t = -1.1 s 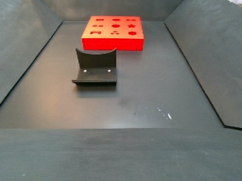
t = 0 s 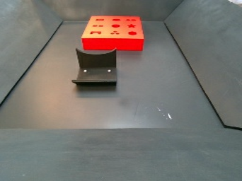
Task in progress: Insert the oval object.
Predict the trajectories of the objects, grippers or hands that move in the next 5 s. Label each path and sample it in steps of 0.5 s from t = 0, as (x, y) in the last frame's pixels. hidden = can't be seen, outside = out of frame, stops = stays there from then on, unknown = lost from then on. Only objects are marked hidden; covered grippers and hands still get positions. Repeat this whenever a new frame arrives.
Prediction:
yellow oval peg: hidden hidden hidden (123, 0) (121, 2) (116, 3) (113, 4) (114, 6) (116, 8) (117, 9) (115, 10)

